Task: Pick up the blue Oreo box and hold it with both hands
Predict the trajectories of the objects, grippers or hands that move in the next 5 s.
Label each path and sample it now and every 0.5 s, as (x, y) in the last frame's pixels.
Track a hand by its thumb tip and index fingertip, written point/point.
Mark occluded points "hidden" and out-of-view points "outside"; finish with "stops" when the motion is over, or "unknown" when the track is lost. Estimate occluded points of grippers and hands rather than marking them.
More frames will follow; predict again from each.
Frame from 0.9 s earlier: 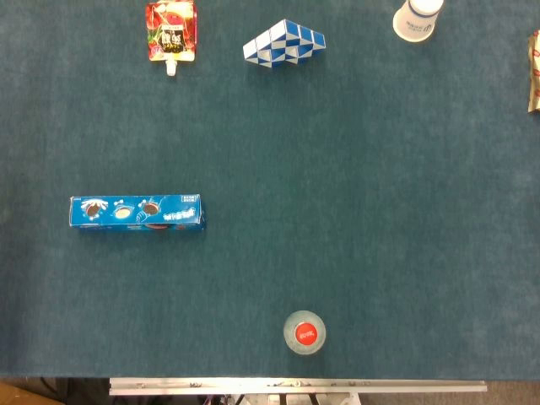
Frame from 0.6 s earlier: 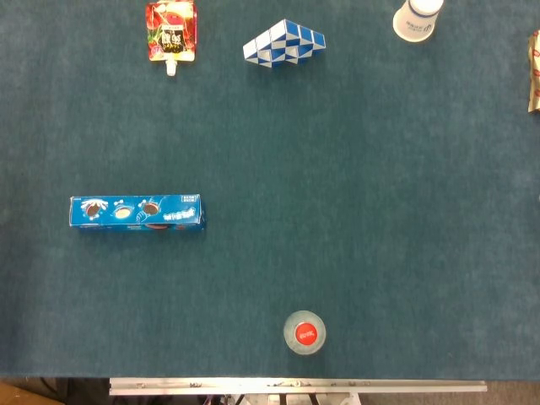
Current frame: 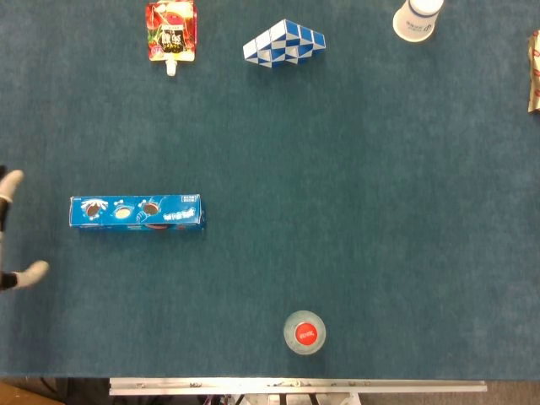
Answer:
blue Oreo box: (137, 212) (137, 212) (137, 212) (137, 212) (137, 212) (137, 212) (136, 211) (137, 209) (152, 202) (194, 192) (222, 186)
left robot hand: (46, 265)/(21, 173) (106, 272)/(99, 181) (116, 267)/(111, 181) (111, 254)/(108, 185) (108, 243)/(106, 188) (111, 237)/(108, 191) (112, 234)/(104, 198) (113, 232)/(102, 200) (128, 226)/(117, 193) (168, 215)/(160, 180) (194, 207)/(188, 173)
right robot hand: outside outside outside outside outside outside outside outside outside (474, 190)/(473, 114) (412, 209)/(397, 137)

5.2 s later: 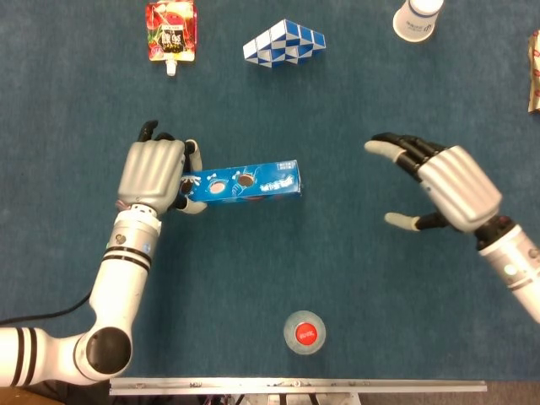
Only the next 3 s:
blue Oreo box: (233, 184) (249, 175) (265, 177) (279, 184) (283, 186) (287, 183) (291, 175)
left robot hand: (205, 204)/(199, 170) (221, 198)/(213, 163) (236, 199)/(229, 164) (248, 205)/(242, 168) (251, 208)/(246, 172) (248, 211)/(245, 166) (235, 213)/(239, 147)
right robot hand: (386, 217)/(366, 146) (355, 216)/(334, 146) (344, 210)/(327, 138) (338, 206)/(330, 146) (338, 201)/(339, 161) (341, 197)/(343, 158) (343, 195)/(346, 156)

